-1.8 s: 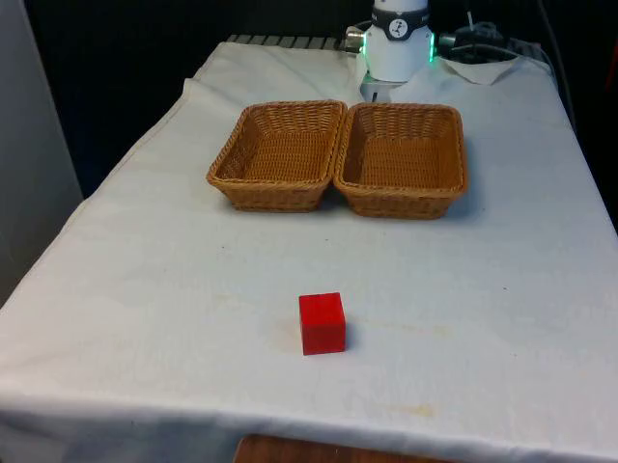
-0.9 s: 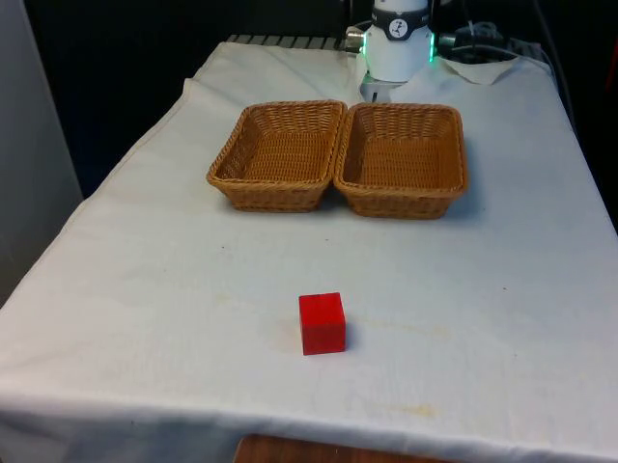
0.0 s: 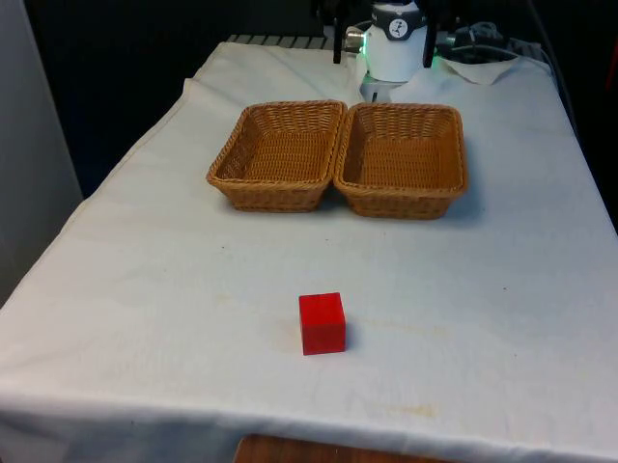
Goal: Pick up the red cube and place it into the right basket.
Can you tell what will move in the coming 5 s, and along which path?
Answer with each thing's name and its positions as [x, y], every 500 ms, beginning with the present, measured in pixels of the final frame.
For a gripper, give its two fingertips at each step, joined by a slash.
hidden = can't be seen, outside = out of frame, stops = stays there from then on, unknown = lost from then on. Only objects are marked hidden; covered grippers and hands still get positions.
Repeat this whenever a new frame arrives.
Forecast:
black two-finger gripper: [337, 63]/[427, 67] [331, 82]/[423, 81] [328, 110]/[420, 104] [315, 171]/[404, 167] [288, 225]/[375, 223] [280, 262]/[367, 255] [284, 284]/[370, 275] [283, 304]/[366, 293] [281, 319]/[362, 309] [277, 329]/[355, 319] [268, 328]/[345, 319]

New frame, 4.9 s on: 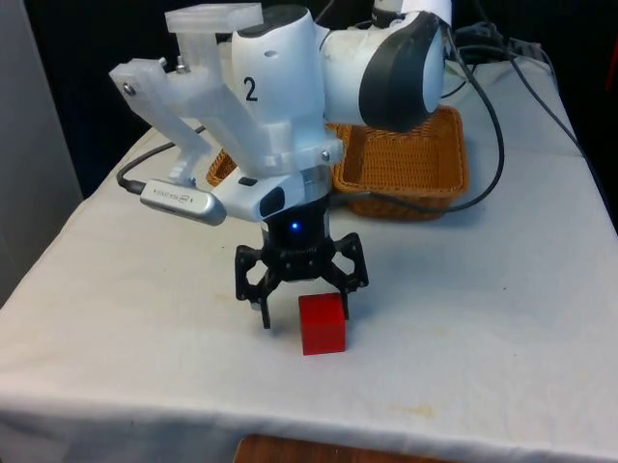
red cube: [323, 323] [319, 318] [315, 313] [311, 309] [319, 280] [327, 251] [346, 219] [368, 197] [378, 193] [381, 188] [385, 186]
black two-finger gripper: [267, 328]/[346, 319] [274, 327]/[343, 319] [281, 325]/[340, 319] [288, 324]/[337, 319] [295, 295]/[346, 290] [303, 266]/[355, 261] [320, 236]/[373, 231] [340, 216]/[395, 209] [351, 212]/[406, 204] [355, 208]/[409, 199] [358, 205]/[412, 196]

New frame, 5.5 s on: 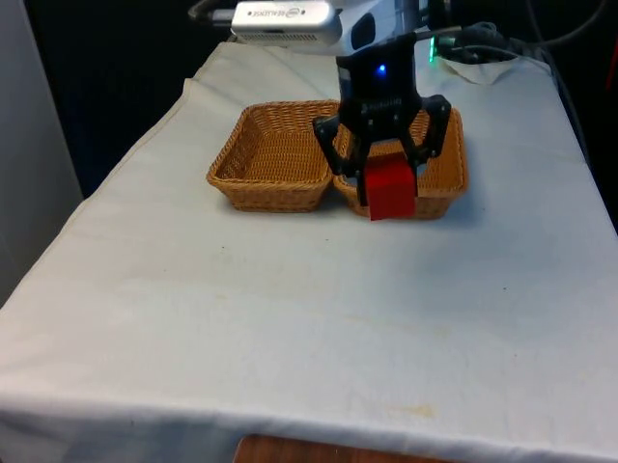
red cube: [390, 186] [396, 191] [395, 183] [384, 177] [373, 182] [373, 188] [385, 185] [388, 177] [376, 169] [359, 159] [345, 143]
black two-finger gripper: [363, 205]/[416, 196] [370, 210]/[422, 198] [370, 203]/[421, 189] [359, 197]/[408, 183] [347, 200]/[395, 188] [348, 207]/[395, 195] [361, 205]/[407, 192] [365, 197]/[410, 182] [352, 187]/[396, 174] [337, 175]/[380, 163] [322, 159]/[365, 148]

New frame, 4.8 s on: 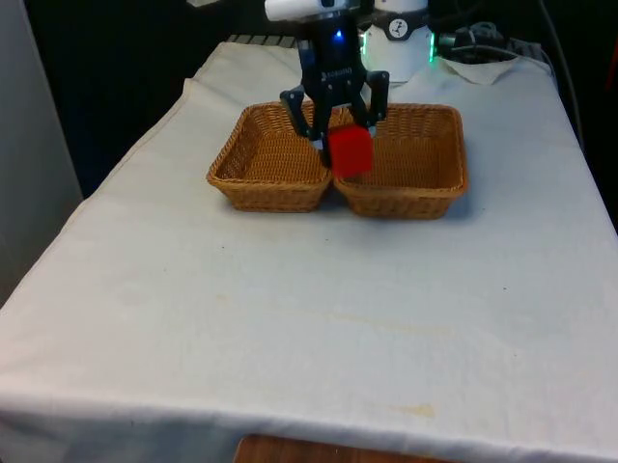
red cube: [350, 150] [337, 131] [316, 126] [301, 118] [299, 118] [303, 130] [303, 143] [300, 150] stops
black two-finger gripper: [327, 167]/[371, 155] [315, 148]/[357, 136] [294, 142]/[336, 130] [281, 133]/[322, 123] [279, 133]/[319, 122] [284, 145]/[322, 133] [284, 151]/[325, 139] [278, 150]/[327, 136] [276, 140]/[329, 125] [278, 121]/[330, 106] [279, 104]/[330, 89]

